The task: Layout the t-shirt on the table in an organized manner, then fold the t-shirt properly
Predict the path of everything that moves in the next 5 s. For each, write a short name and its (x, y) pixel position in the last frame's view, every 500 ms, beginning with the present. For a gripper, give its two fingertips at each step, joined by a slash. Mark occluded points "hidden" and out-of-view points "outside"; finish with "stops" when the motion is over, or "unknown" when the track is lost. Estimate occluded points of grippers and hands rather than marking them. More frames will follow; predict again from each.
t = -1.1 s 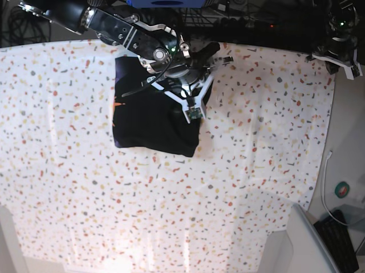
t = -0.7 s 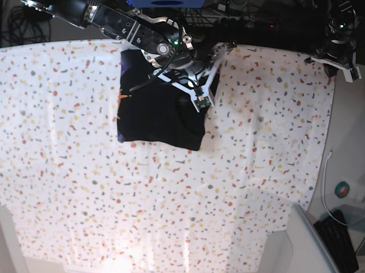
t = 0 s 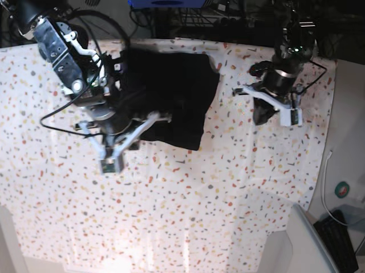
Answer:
black t-shirt: (166, 99) (165, 99) (164, 100) (162, 100) (161, 101) (159, 100) (152, 101) (153, 111) (143, 116) (139, 119) (139, 119)
robot's left gripper: (260, 121)/(259, 121) (200, 117)/(200, 117) (200, 118)/(200, 118) (201, 125)/(201, 125) (231, 146)/(204, 157) (200, 112)/(171, 116) (175, 118)/(173, 118) (169, 150)/(168, 148) (130, 149)/(130, 147) (125, 155)/(121, 142) (148, 190)/(144, 186)
robot's right gripper: (140, 147)/(140, 147) (131, 143)/(131, 143) (131, 141)/(131, 141) (126, 142)/(126, 142) (118, 123)/(118, 123) (116, 118)/(116, 118) (75, 111)/(75, 111) (36, 99)/(35, 98) (20, 88)/(20, 88) (26, 78)/(26, 78) (19, 55)/(19, 55)

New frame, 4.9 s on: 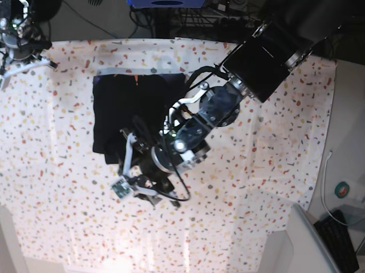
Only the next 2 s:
robot's left gripper: (136, 192)/(123, 174) (219, 82)/(219, 82) outside outside outside
robot's right gripper: (23, 73)/(22, 73) outside outside outside outside

